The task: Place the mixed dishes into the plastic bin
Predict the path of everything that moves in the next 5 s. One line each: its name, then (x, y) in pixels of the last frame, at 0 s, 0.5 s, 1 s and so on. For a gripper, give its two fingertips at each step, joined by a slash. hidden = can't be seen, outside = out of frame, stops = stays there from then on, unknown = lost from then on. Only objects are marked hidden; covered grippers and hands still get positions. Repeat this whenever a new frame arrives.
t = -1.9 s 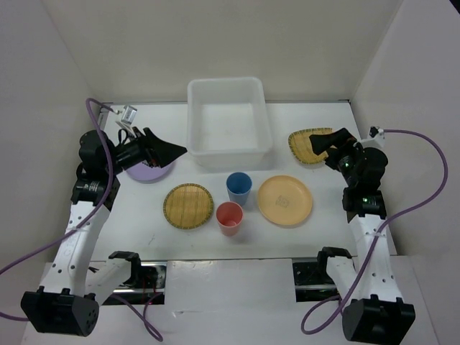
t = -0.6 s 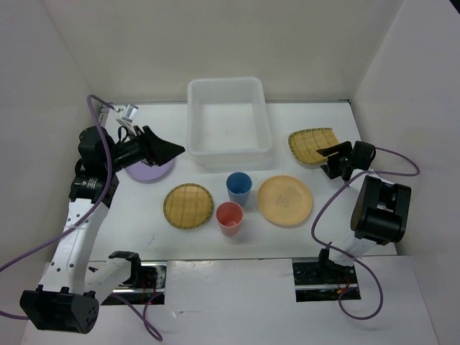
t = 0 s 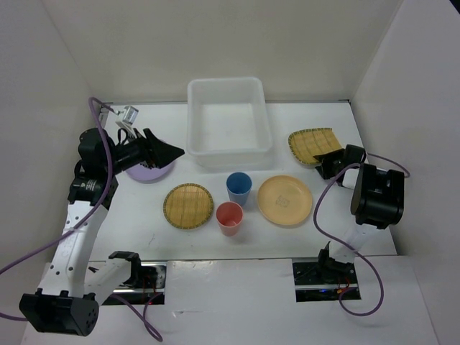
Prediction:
scoop-shaped bamboo tray: (313, 145) (317, 139) (321, 107) (247, 89) (228, 111) (223, 115) (221, 119) stops
robot's left gripper: (172, 148)/(183, 150) (171, 148)/(182, 150) (169, 149)/(181, 151) (167, 150)/(180, 153) (167, 151)/(180, 154) (167, 151)/(180, 154) (167, 152)/(180, 155) (166, 155)/(179, 158) (166, 158)/(179, 161) (167, 159)/(180, 163) (169, 160)/(181, 164)
robot's right gripper: (315, 157)/(317, 167) (317, 161)/(317, 161) (328, 115)/(328, 115) (256, 103)/(256, 103) (240, 122)/(241, 122) (235, 125)/(235, 125) (229, 116)/(239, 120) (223, 82)/(242, 87) (267, 110)/(292, 117) (313, 182)/(332, 195) (301, 188)/(315, 203)

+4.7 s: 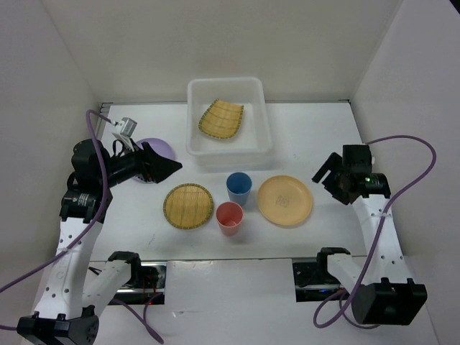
orange plate: (285, 201) (285, 201) (285, 201) (285, 201) (284, 199) (282, 199) (273, 198) (281, 162) (242, 102) (222, 104) (218, 109)
robot's right gripper: (315, 181)/(333, 195) (294, 187)/(307, 202) (286, 203)/(297, 219) (284, 213)/(294, 229) (284, 213)/(291, 226) (284, 217)/(287, 226) (282, 223)/(282, 223) (292, 188)/(292, 188) (257, 122)/(257, 122) (236, 117)/(236, 117) (229, 114)/(237, 119)

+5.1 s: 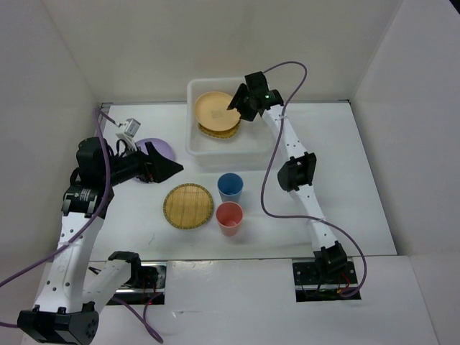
purple plate: (149, 160) (149, 160) (149, 160) (149, 160) (150, 159) (149, 156) (149, 145) (166, 92) (209, 92) (221, 102) (224, 122)
robot's left gripper: (168, 164)/(182, 166) (149, 153)/(158, 152) (144, 164)/(152, 155) (145, 179)/(152, 166) (145, 186)/(150, 175) (150, 176)/(150, 176) (136, 171)/(136, 171) (157, 114)/(157, 114) (193, 111)/(193, 111) (207, 103)/(207, 103) (200, 107)/(207, 101)
robot's right gripper: (228, 110)/(239, 118) (226, 82)/(244, 91) (270, 72)/(292, 84) (290, 152)/(309, 160) (277, 161)/(293, 169) (278, 162)/(294, 170) (278, 163)/(295, 171) (274, 168)/(289, 176) (272, 170)/(286, 179) stops

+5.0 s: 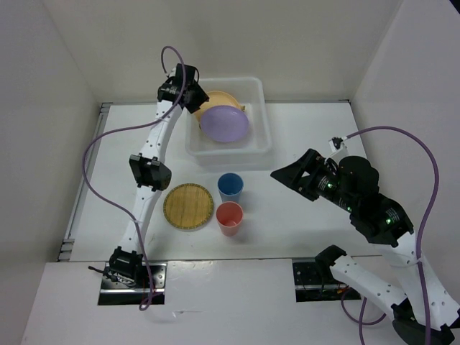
purple plate: (224, 124) (231, 126) (235, 130) stops
round bamboo tray: (188, 206) (188, 206) (188, 206) (188, 206) (188, 206) (189, 206) (190, 205) (197, 200) (202, 199) (194, 199) (181, 200)
robot's left gripper: (199, 107)/(207, 101) (148, 55)/(163, 44) (151, 162)/(165, 157) (161, 195)/(174, 189) (169, 218)/(176, 210) (171, 226)/(180, 216) (174, 229)/(185, 218) (184, 218)/(187, 215) (185, 215)/(187, 213) (175, 212)/(175, 211) (162, 197)/(162, 197)
robot's right gripper: (272, 172)/(286, 181) (265, 173)/(280, 181) (263, 169)/(279, 176) (262, 176)/(278, 183) (260, 175)/(275, 182) (255, 173)/(270, 180) (253, 172)/(268, 179) (254, 162)/(269, 169) (253, 158)/(269, 165) (254, 158)/(270, 164) (255, 155)/(270, 161)

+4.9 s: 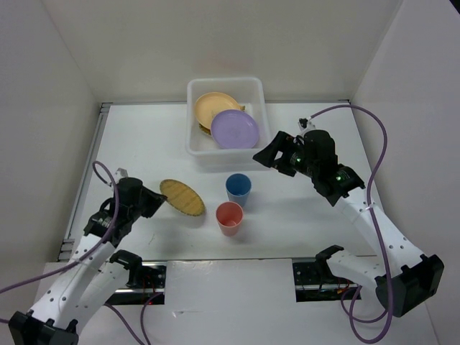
round bamboo tray: (183, 198) (175, 207) (173, 213) stops
blue cup: (238, 190) (238, 190) (238, 190) (238, 190) (238, 190) (238, 190) (238, 190) (238, 190) (242, 164) (253, 116) (252, 124)
robot's left gripper: (165, 197)/(165, 197) (158, 190)/(158, 190) (160, 194)/(160, 194) (156, 209)/(163, 200) (161, 216)/(170, 205) (165, 209)/(175, 198) (168, 199)/(179, 189) (168, 199)/(178, 189) (166, 199)/(177, 189) stops
robot's right gripper: (255, 156)/(270, 162) (255, 154)/(270, 161) (253, 156)/(268, 162) (253, 156)/(268, 162) (245, 161)/(260, 166) (243, 161)/(258, 164) (249, 173)/(264, 175) (248, 185)/(257, 185) (258, 180)/(258, 180) (269, 106)/(269, 106) (264, 126)/(264, 126)

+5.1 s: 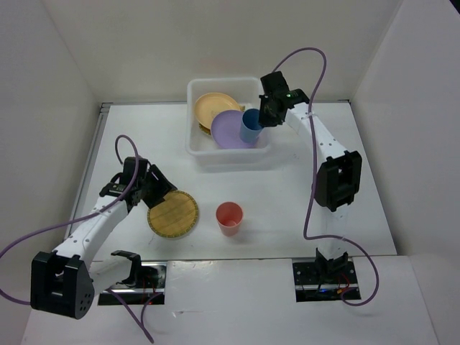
blue cup: (252, 125) (253, 131) (254, 140) stops
red cup: (229, 218) (229, 218) (229, 218) (229, 218) (229, 218) (228, 218) (217, 197) (199, 138) (208, 126) (207, 128) (206, 138)
robot's right gripper: (264, 126)/(264, 126) (265, 132)/(265, 132) (263, 135)/(268, 136) (245, 117)/(264, 118) (245, 174)/(264, 173) (232, 206)/(248, 203) (238, 211)/(238, 211) (211, 113)/(211, 113) (222, 118)/(222, 118) (220, 124)/(220, 124) (219, 137)/(219, 137)

